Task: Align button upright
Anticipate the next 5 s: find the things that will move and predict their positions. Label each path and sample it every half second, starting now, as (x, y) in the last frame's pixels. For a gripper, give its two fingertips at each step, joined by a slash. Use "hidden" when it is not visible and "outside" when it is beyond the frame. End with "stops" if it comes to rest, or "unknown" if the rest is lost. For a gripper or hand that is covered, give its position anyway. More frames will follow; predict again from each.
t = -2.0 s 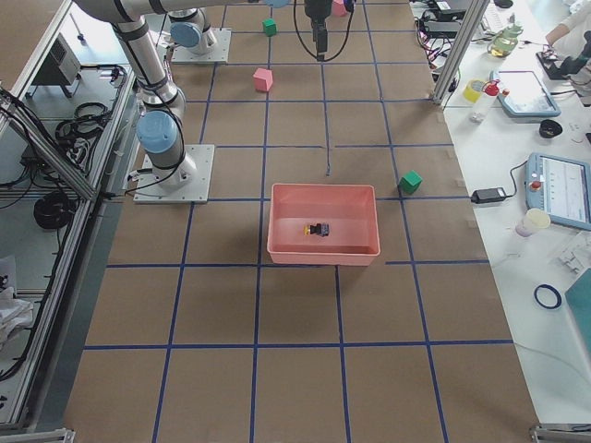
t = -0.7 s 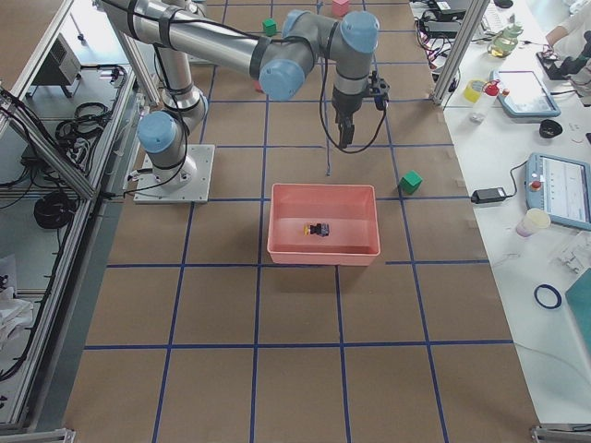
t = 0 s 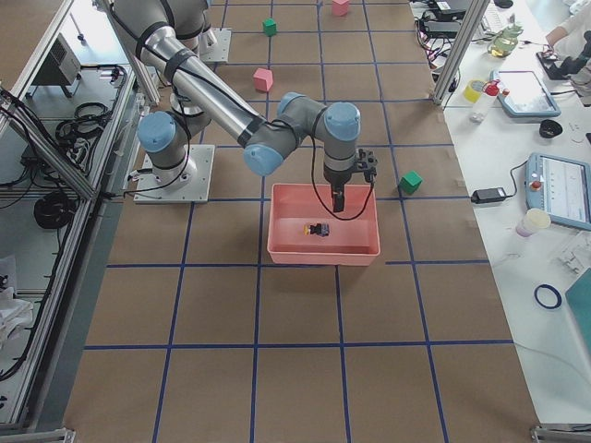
yellow-capped black push button: (317, 230) (317, 230) (317, 230) (317, 230) (317, 230) (317, 230) (317, 230) (317, 230) (317, 230) (318, 228) (322, 217)
robot's right gripper: (335, 186)/(337, 211) (332, 198)/(333, 223) (332, 202)/(333, 227) (335, 211)/(336, 235) (327, 215)/(327, 239) (325, 217)/(325, 240) (325, 217)/(325, 240) (324, 218)/(324, 241) (323, 220)/(323, 240) (324, 226)/(325, 236) (327, 219)/(328, 230)

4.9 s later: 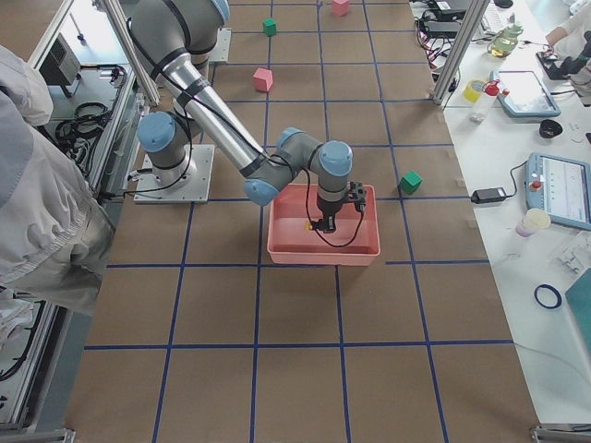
yellow-capped black push button: (319, 225) (333, 177) (346, 130) (339, 90) (333, 86) (326, 90) (322, 92) stops
robot's right gripper: (326, 222)/(327, 232) (341, 189)/(343, 200) (353, 124)/(356, 133) (343, 87)/(344, 95) (338, 84)/(338, 92) (331, 86)/(331, 93) (327, 91)/(327, 97) (327, 91)/(327, 97) (327, 92)/(327, 98) (326, 91)/(326, 98) (327, 76)/(328, 91)

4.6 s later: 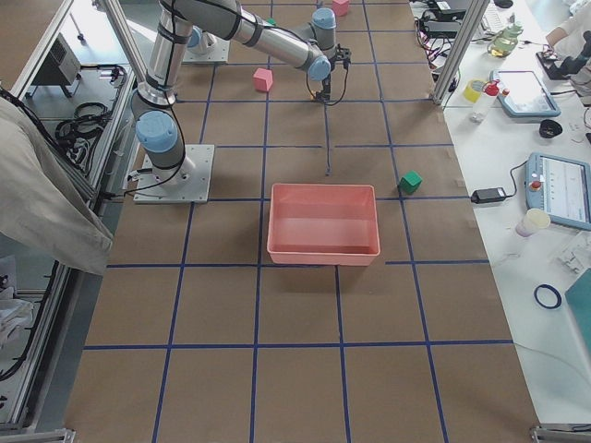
yellow-capped black push button: (320, 95) (320, 95) (320, 95) (320, 95) (320, 95) (320, 95) (320, 95) (320, 95) (323, 92) (330, 85) (338, 77)
robot's left gripper: outside outside outside (320, 7)/(322, 18) (323, 40)/(325, 51) (321, 62)/(325, 73) (315, 80)/(319, 92) (314, 86)/(317, 99) (315, 90)/(316, 101) (318, 90)/(318, 97) (333, 76)/(334, 82)
robot's right gripper: (326, 87)/(326, 96) (327, 73)/(328, 88) (331, 74)/(334, 90) (321, 64)/(323, 82) (319, 60)/(322, 79) (320, 65)/(323, 84) (317, 60)/(320, 79) stops

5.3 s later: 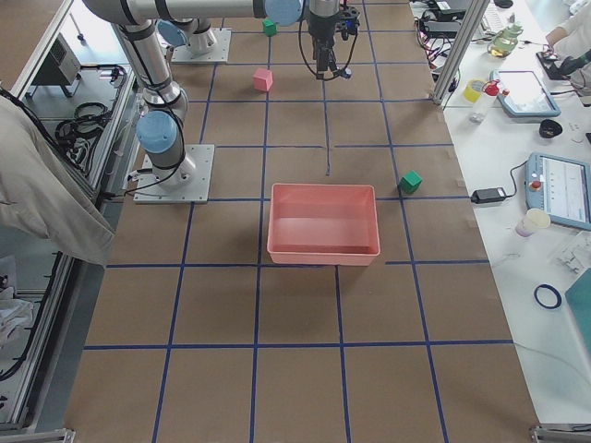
yellow-capped black push button: (343, 72) (337, 78) (332, 83) (327, 89) (326, 90) stops
robot's left gripper: (336, 69)/(337, 75) (330, 70)/(335, 73) (325, 76)/(333, 78) (322, 86)/(330, 89) (319, 89)/(327, 92) (317, 88)/(326, 92) (315, 82)/(331, 88) (319, 55)/(336, 62) (315, 18)/(328, 25) outside outside

